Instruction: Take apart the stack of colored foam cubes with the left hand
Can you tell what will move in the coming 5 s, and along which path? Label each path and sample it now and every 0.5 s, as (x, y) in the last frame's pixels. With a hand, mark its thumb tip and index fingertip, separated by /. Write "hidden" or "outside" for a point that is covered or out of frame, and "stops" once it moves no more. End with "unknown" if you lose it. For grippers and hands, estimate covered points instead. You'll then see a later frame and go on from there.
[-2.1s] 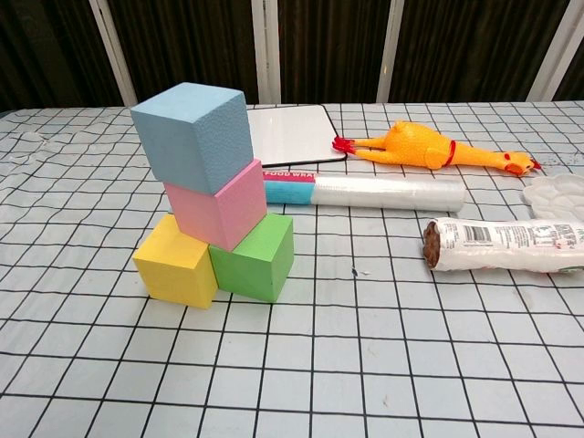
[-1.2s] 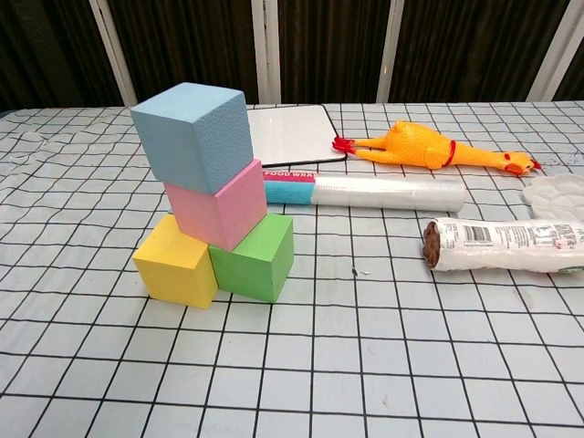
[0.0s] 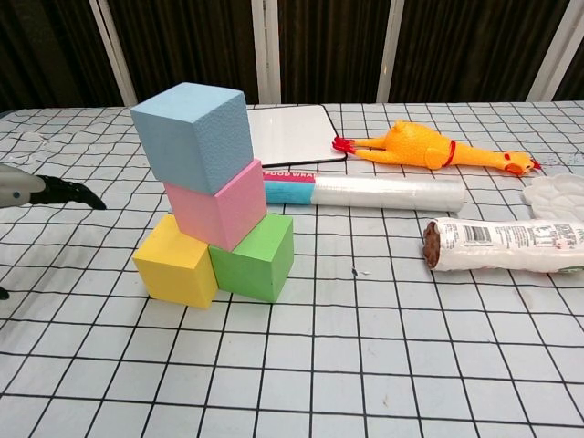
yellow foam cube: (180, 261) (180, 261) (193, 261) (211, 262) (218, 260) (211, 262) (173, 227) (102, 189) (38, 197) (35, 213) (35, 213)
green foam cube: (253, 254) (253, 254) (269, 258) (291, 263) (315, 276) (339, 291) (345, 297) stops
pink foam cube: (216, 197) (216, 197) (236, 199) (262, 203) (293, 210) (321, 221) (327, 225) stops
blue foam cube: (193, 136) (193, 136) (217, 137) (249, 139) (285, 143) (317, 152) (322, 156) stops
blue foam cube: hidden hidden hidden hidden (295, 230) (303, 235) (308, 239) stops
left robot hand: (8, 296)/(105, 207) (78, 305)/(167, 219) (124, 301)/(209, 214) (155, 293)/(237, 206) (187, 292)/(264, 206) (199, 300)/(267, 224) (166, 265)/(225, 196) (89, 222)/(149, 152) (26, 217)/(93, 142) (64, 215)/(128, 132) (178, 195)/(236, 105)

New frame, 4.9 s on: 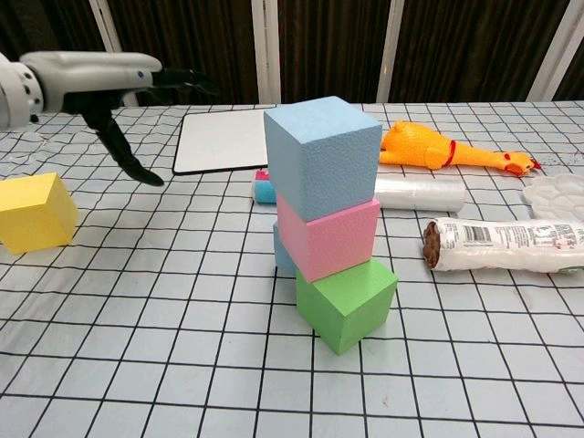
pink foam cube: (327, 225) (327, 225) (327, 225) (327, 225) (323, 230) (313, 228) (258, 264) (215, 284) (208, 286) stops
blue foam cube: (322, 156) (322, 156) (322, 156) (322, 156) (317, 160) (309, 159) (216, 214) (123, 308) (118, 322) (124, 318) (124, 318)
blue foam cube: (308, 239) (308, 239) (308, 239) (308, 239) (306, 242) (292, 233) (222, 166) (150, 107) (151, 126) (185, 145) (177, 147)
left robot hand: (162, 183)/(219, 93) (238, 243)/(306, 155) (261, 253)/(324, 175) (277, 263)/(332, 190) (281, 268)/(328, 204) (271, 253)/(308, 192) (197, 187)/(234, 102) (125, 124)/(160, 25) (130, 144)/(155, 57) (153, 172)/(195, 89) (147, 153)/(187, 49)

